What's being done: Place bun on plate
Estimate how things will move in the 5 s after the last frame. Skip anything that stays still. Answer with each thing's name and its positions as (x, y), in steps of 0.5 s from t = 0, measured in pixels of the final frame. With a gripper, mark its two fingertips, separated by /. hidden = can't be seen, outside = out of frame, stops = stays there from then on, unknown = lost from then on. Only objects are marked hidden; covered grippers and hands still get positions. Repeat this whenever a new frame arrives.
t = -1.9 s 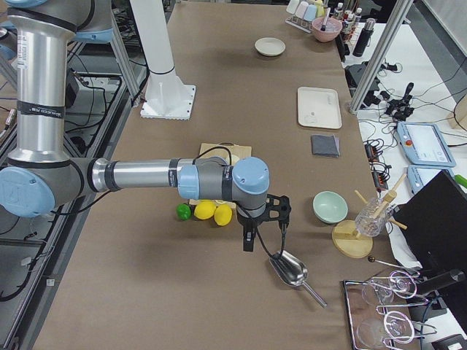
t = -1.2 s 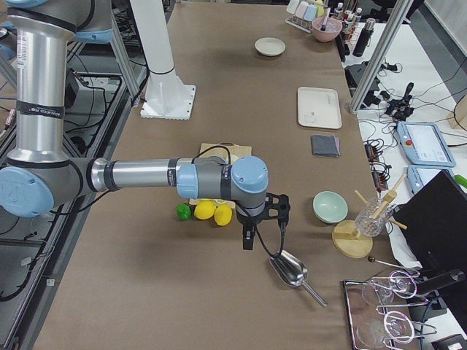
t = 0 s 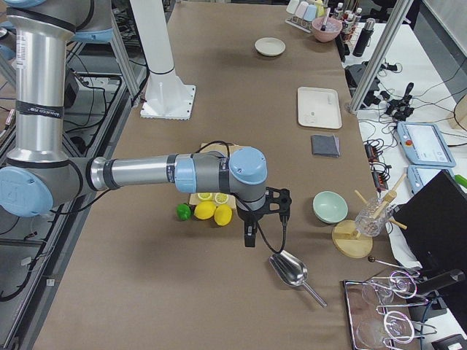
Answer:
robot's left gripper: outside outside outside outside (279, 0)/(278, 6) (275, 18)/(275, 24) (273, 27)/(272, 33) (271, 33)/(270, 39) (269, 38)/(268, 42) (268, 42)/(268, 42) (273, 37)/(273, 37)
robot's right gripper: (253, 217)/(251, 243) (253, 216)/(252, 242) (253, 216)/(252, 243) (253, 216)/(252, 242) (254, 213)/(253, 239) (255, 211)/(253, 238) (256, 210)/(255, 236) (257, 208)/(257, 234) (259, 206)/(259, 232) (260, 205)/(260, 231) (262, 202)/(263, 228)

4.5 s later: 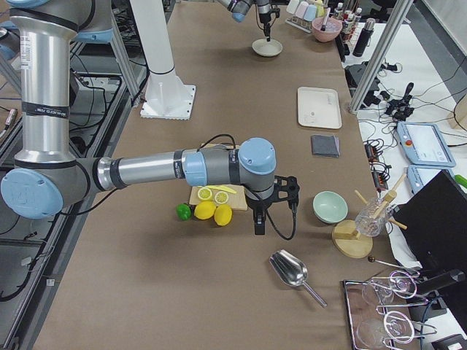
round cream plate: (267, 47) (275, 42) (282, 39) (282, 56) (273, 74) (263, 92) (258, 101) stops
robot's left gripper: (268, 42)/(267, 42) (274, 36)/(274, 36) (280, 32)/(280, 33) (278, 51)/(278, 51) (267, 75)/(267, 76) (253, 90)/(253, 90) (251, 92)/(251, 93) (252, 88)/(254, 92) (255, 83)/(259, 89) stops
robot's right gripper: (260, 205)/(260, 231) (263, 202)/(264, 228) (276, 182)/(278, 206) (283, 142)/(283, 160) (267, 132)/(266, 147) (259, 133)/(257, 148) (254, 139)/(253, 153) (249, 145)/(247, 160) (238, 151)/(235, 166) (233, 153)/(230, 166) (232, 158)/(230, 166)

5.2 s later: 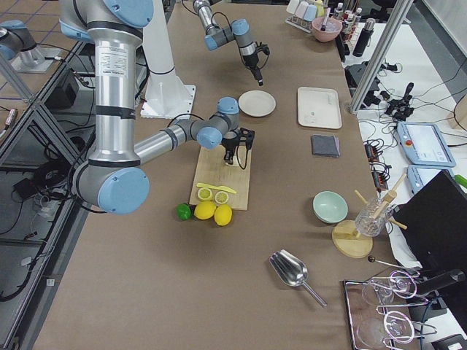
small pale bun: (233, 160) (241, 138) (250, 116) (255, 104) stops
robot's left gripper: (256, 81)/(260, 87) (257, 74)/(260, 80) (262, 65)/(266, 71) (268, 57)/(272, 63) (272, 54)/(275, 60) (272, 53)/(276, 60) (274, 51)/(277, 58) (283, 35)/(282, 44) (285, 24)/(285, 34) (281, 9)/(280, 18) outside/(274, 7)
robot's right gripper: (232, 159)/(231, 164) (241, 148)/(240, 149) (251, 113)/(251, 115) (259, 99)/(259, 101) (258, 99)/(258, 102) (254, 96)/(254, 105) (258, 90)/(257, 101) (270, 100)/(270, 113) (280, 130)/(284, 146) (280, 175)/(286, 195) (257, 223)/(260, 249)

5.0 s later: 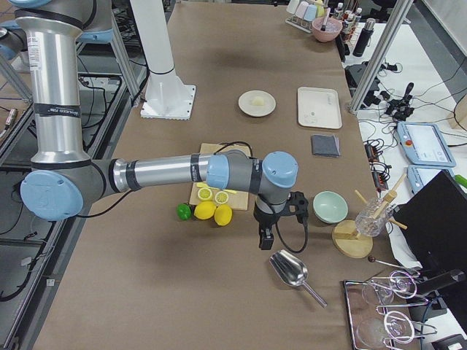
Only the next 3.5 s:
robot's left gripper: outside/(275, 7) outside/(271, 3) outside stops
robot's right gripper: (260, 220)/(263, 246) (238, 240)/(239, 268) (247, 234)/(247, 262) (251, 228)/(251, 256) stops

